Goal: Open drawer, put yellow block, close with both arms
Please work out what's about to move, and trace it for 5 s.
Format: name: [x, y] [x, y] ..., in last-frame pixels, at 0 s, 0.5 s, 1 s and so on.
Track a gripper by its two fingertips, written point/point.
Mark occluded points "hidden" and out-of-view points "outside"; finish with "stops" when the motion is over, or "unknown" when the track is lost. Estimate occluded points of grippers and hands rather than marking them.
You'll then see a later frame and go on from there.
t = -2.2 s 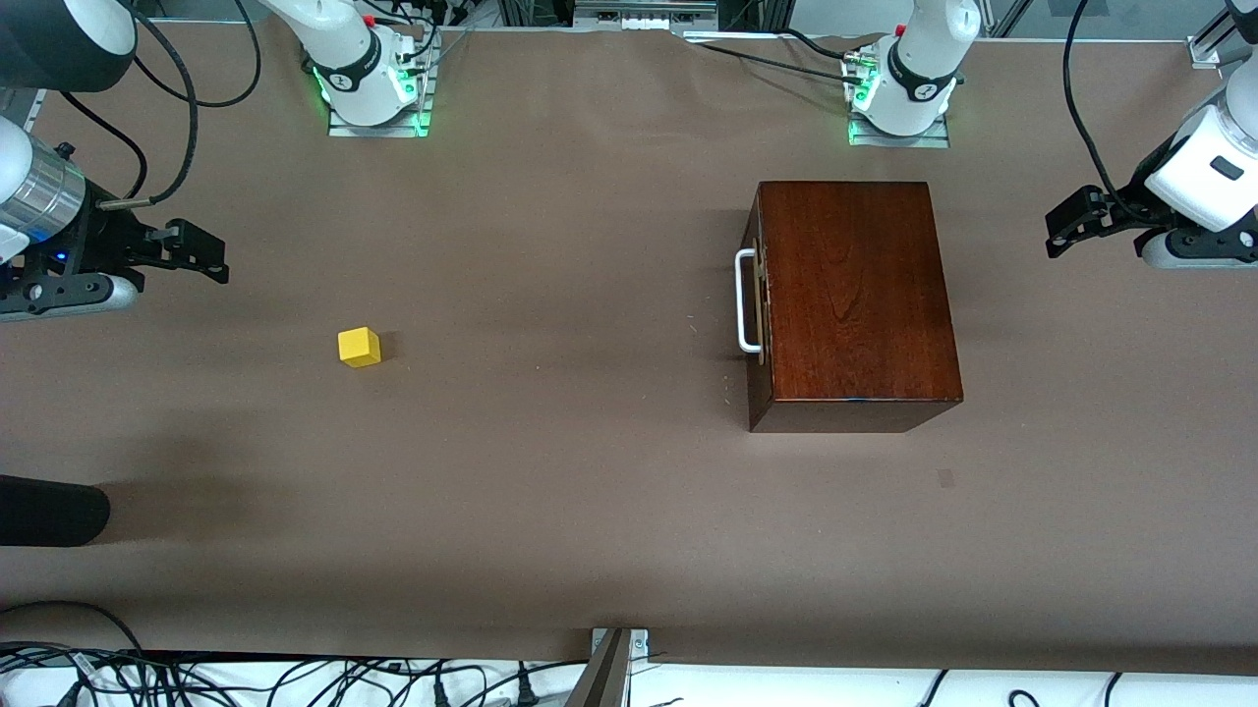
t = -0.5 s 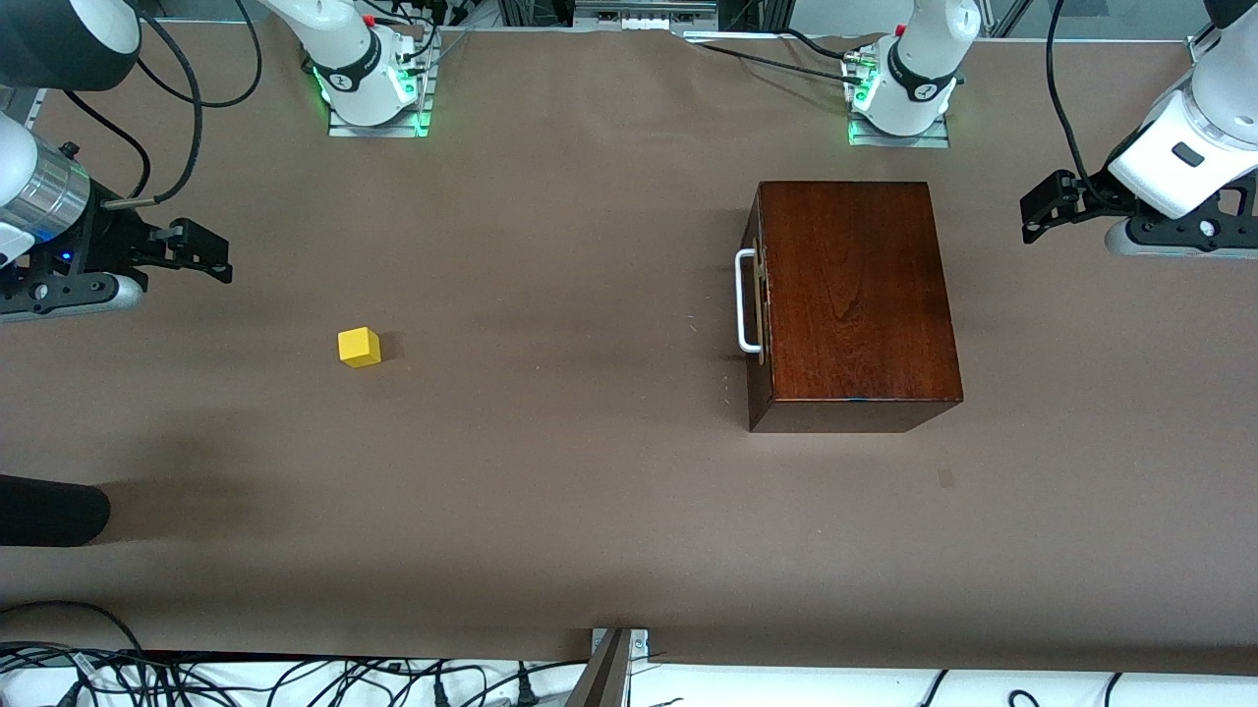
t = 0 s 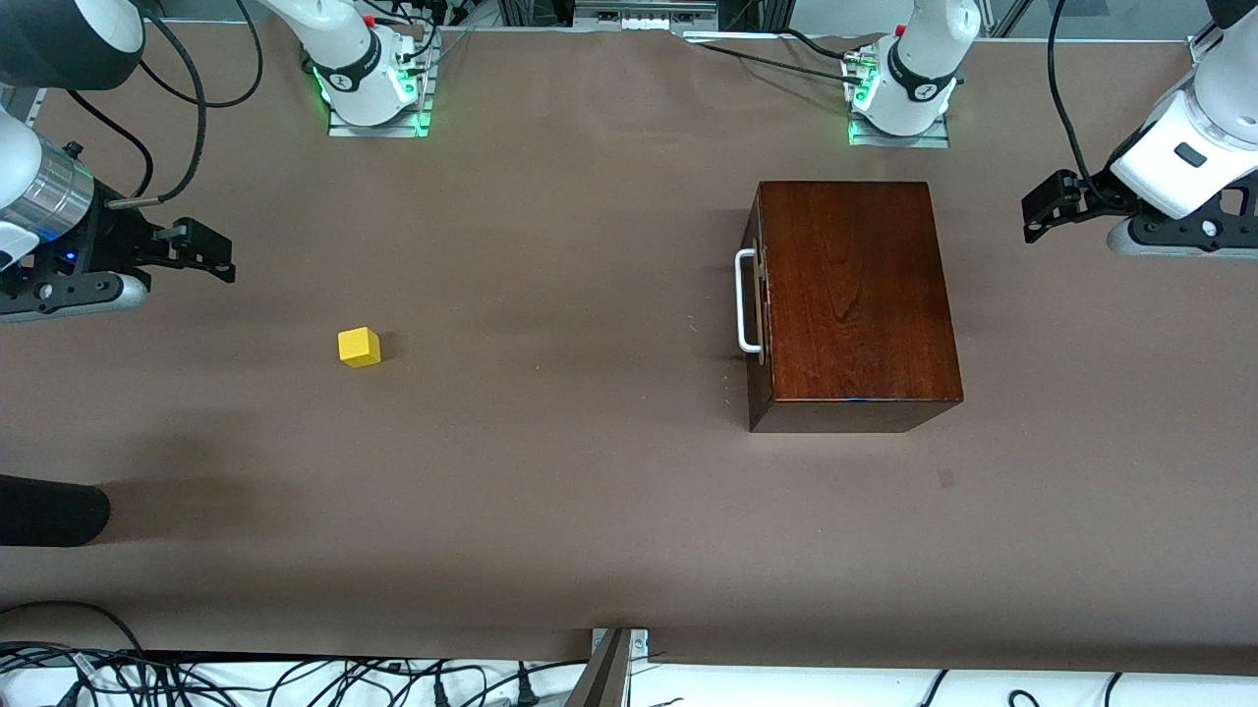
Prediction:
wooden drawer with white handle: [835, 302] [835, 302] [835, 302] [835, 302] [835, 302] [835, 302] [835, 302] [833, 302] [821, 302] [795, 302] [775, 302]
robot's left gripper: [1029, 233]/[1112, 236] [1005, 227]/[1087, 233] [862, 231]/[937, 239] [720, 262]/[781, 277] [696, 264]/[755, 274] [685, 257]/[741, 265] [687, 268]/[741, 273] [693, 280]/[744, 283] [677, 287]/[728, 287] [645, 288]/[697, 288] [630, 287]/[682, 287]
robot's right gripper: [151, 284]/[228, 275] [152, 284]/[229, 275] [153, 284]/[229, 275] [153, 284]/[230, 275] [151, 284]/[228, 275] [147, 284]/[225, 276] [138, 284]/[216, 277] [144, 288]/[220, 281] [191, 309]/[261, 302] [242, 347]/[304, 340] [282, 369]/[339, 359]

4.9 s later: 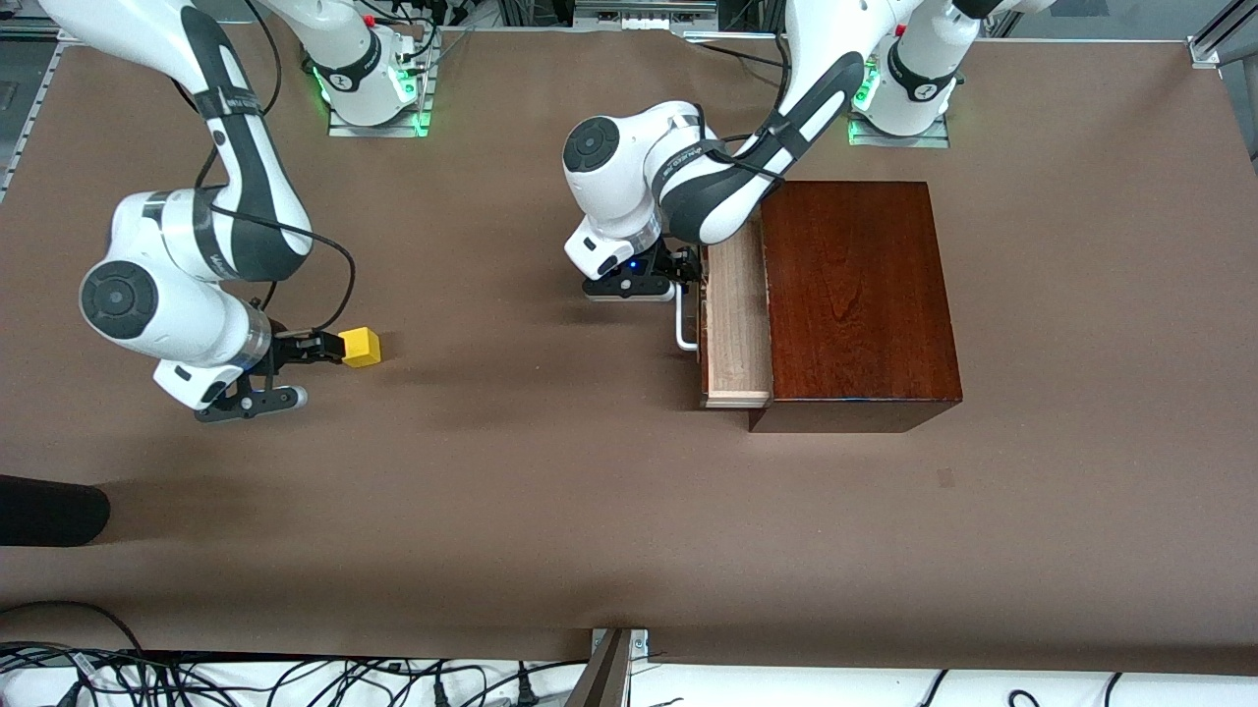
yellow block: [358, 348] [358, 348] [358, 348] [357, 349] [354, 353] hidden hidden hidden [721, 232] [724, 245] [724, 261]
robot's left gripper: [630, 287]/[682, 287] [632, 281]/[683, 282] [612, 253]/[662, 253] [675, 254]/[739, 261] [865, 271]/[946, 280] [1012, 291]/[1099, 294] [1056, 303]/[1138, 309] [1051, 243]/[1136, 247] stops
robot's right gripper: [277, 367]/[336, 358] [304, 369]/[358, 358] [324, 357]/[374, 345] [335, 354]/[373, 345] [336, 359]/[365, 353] [344, 360]/[377, 350] [484, 311]/[516, 289] [633, 261]/[656, 232] [716, 243]/[727, 214] [727, 256]/[731, 228] [727, 273]/[730, 245]

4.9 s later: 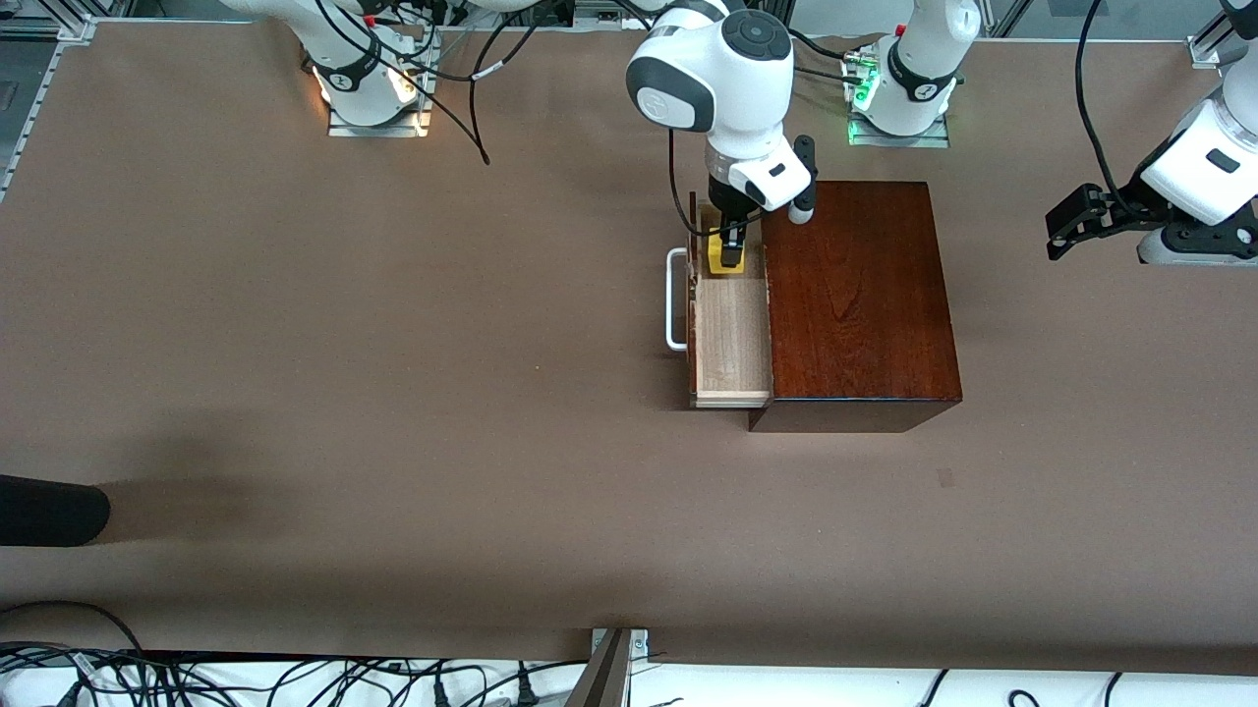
yellow block: [725, 255] [722, 276] stops
robot's left gripper: [1053, 252]/[1136, 255] [1052, 250]/[1135, 253] [1054, 250]/[1137, 253] [1054, 250]/[1137, 253] [1054, 250]/[1137, 253] [1045, 246]/[1128, 250] [997, 247]/[1075, 256] [817, 234]/[883, 264] [659, 216]/[708, 260] [614, 208]/[652, 260] [625, 232]/[632, 288]
robot's right gripper: [729, 265]/[731, 237] [726, 288]/[727, 261] [721, 296]/[722, 269] [721, 297]/[722, 270] [718, 302]/[721, 255] [705, 278]/[714, 227] [506, 354]/[555, 296] [243, 388]/[328, 336] [87, 303]/[180, 273] [91, 284]/[172, 271] [84, 283]/[167, 271]

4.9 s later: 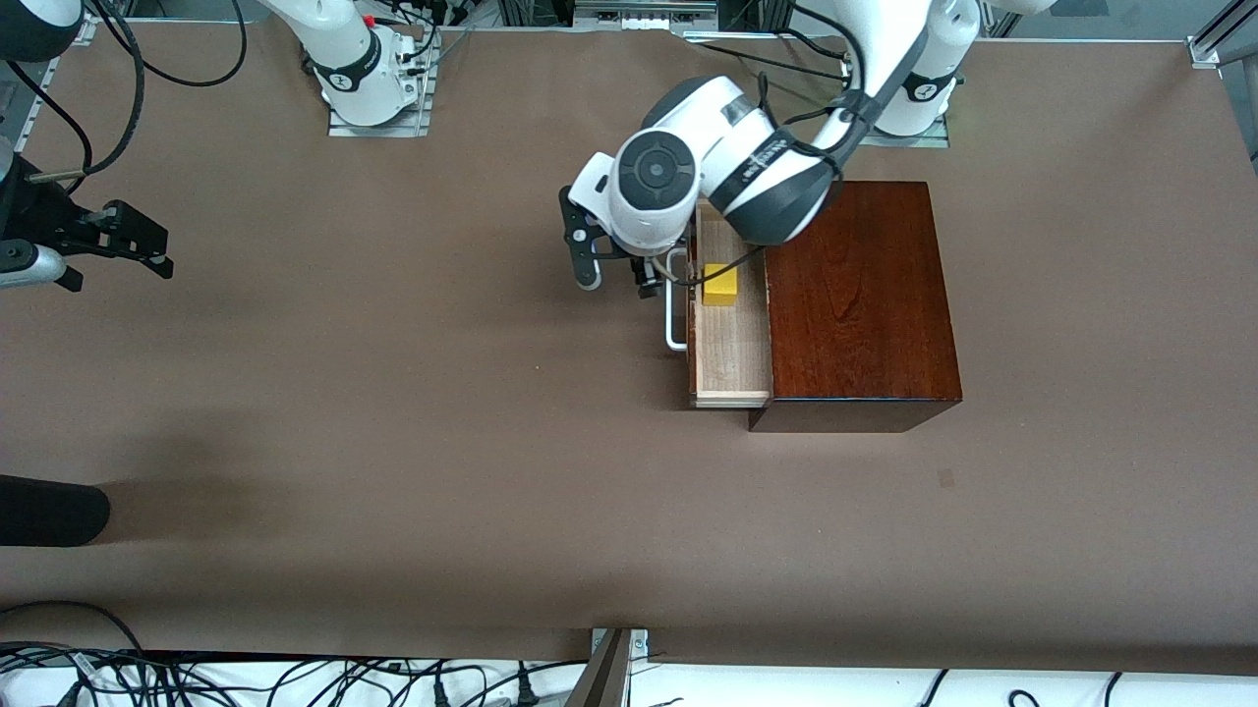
wooden drawer with white handle: [765, 302] [765, 302] [791, 302] [824, 302] [833, 302] stops
robot's left gripper: [631, 220]/[643, 278] [638, 255]/[636, 306] [676, 264]/[671, 316] [720, 264]/[718, 319] [733, 269]/[733, 324] [713, 270]/[725, 328] [849, 292]/[886, 355] [1009, 333]/[1073, 392] [1044, 360]/[1119, 401] [1075, 282]/[1157, 285] [1077, 259]/[1158, 259]
robot's right gripper: [84, 283]/[166, 272] [89, 283]/[172, 271] [110, 284]/[189, 270] [127, 285]/[206, 269] [128, 288]/[207, 271] [137, 297]/[215, 279] stops

